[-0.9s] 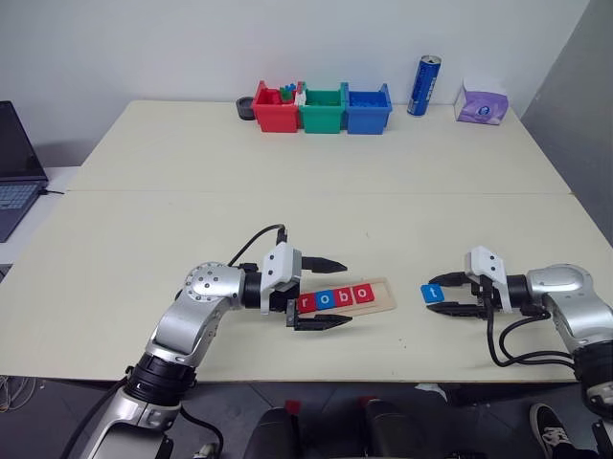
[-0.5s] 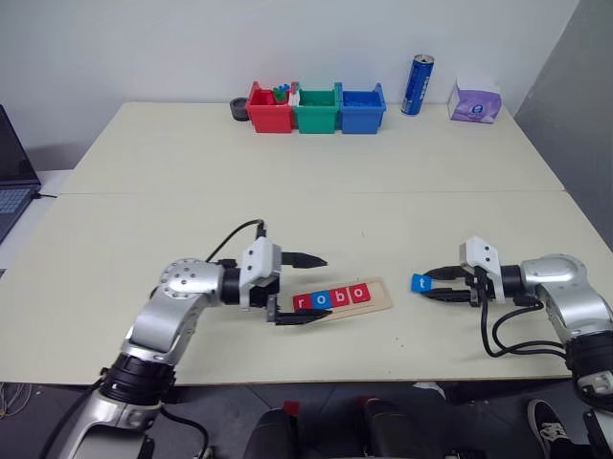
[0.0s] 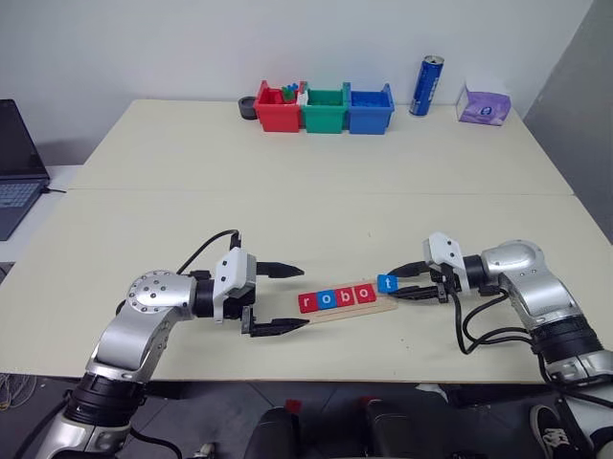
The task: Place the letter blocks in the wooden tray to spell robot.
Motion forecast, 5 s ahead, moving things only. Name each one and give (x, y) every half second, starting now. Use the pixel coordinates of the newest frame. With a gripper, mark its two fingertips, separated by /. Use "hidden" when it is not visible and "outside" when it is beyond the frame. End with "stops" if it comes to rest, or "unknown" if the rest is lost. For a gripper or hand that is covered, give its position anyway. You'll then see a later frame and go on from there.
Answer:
blue letter t block: (387, 284) (379, 291) (381, 289) (384, 288) (383, 288) (381, 290) (381, 290) (379, 290) (374, 292) stops
right gripper: (387, 274)/(387, 294) (378, 280)/(380, 301) (380, 278)/(382, 299) (384, 277)/(386, 297) (383, 277)/(385, 297) (379, 269)/(386, 307) (399, 263)/(400, 283) (393, 280)/(393, 283) (383, 286)/(383, 290) (379, 281)/(379, 285) (373, 266)/(373, 269)

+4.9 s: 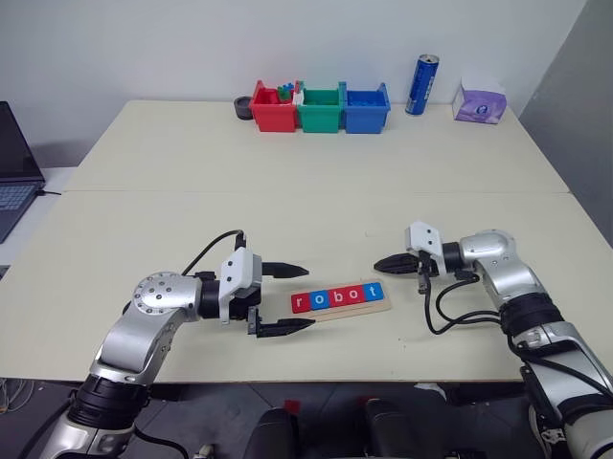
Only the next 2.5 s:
right gripper: (374, 265)/(374, 268) (370, 272)/(371, 274) (382, 266)/(382, 271) (394, 261)/(394, 267) (406, 280)/(409, 302) (404, 296)/(412, 342)

